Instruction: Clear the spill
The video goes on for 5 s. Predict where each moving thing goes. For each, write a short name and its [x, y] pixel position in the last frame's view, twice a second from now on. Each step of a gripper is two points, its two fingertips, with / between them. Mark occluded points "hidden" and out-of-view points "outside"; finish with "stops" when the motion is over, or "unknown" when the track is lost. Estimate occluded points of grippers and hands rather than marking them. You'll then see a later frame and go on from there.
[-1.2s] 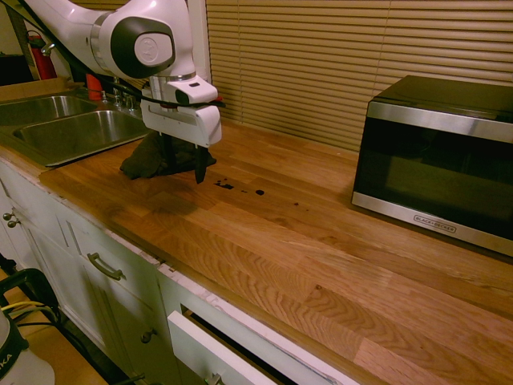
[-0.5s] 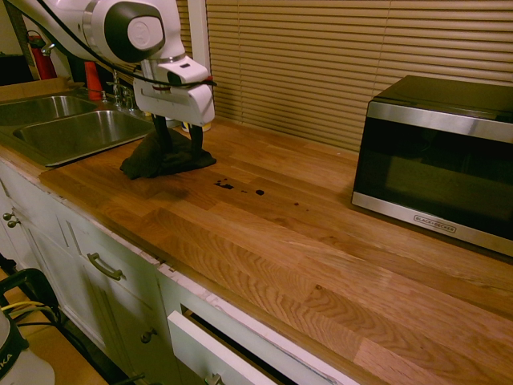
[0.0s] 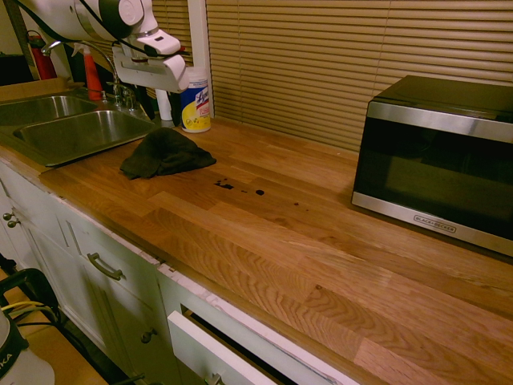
dark cloth: [166, 156] [166, 156] [166, 156] [166, 156] [166, 156] [172, 159] [180, 163] [197, 170] [229, 179] [253, 186] [241, 179]
robot gripper: [151, 119]/[176, 126] [151, 126]/[175, 133] [151, 134]/[174, 140] [152, 138]/[173, 142] [157, 138]/[171, 142] [167, 141]/[178, 144] [181, 144]/[191, 147] [199, 150]/[209, 153] [232, 158]/[241, 162] [256, 165]/[266, 169] [234, 152]/[244, 156]

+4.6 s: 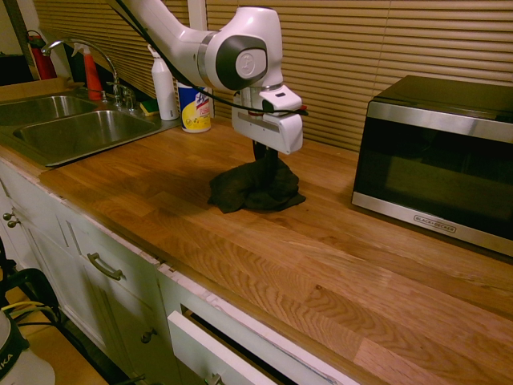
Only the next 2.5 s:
dark cloth: [257, 188] [236, 177] [199, 160] [193, 158] [188, 155] [183, 152]
robot gripper: [261, 167]/[271, 171] [227, 149]/[237, 152] [188, 132]/[198, 135] [183, 132]/[194, 134] [179, 131]/[190, 133] [174, 130]/[187, 132]

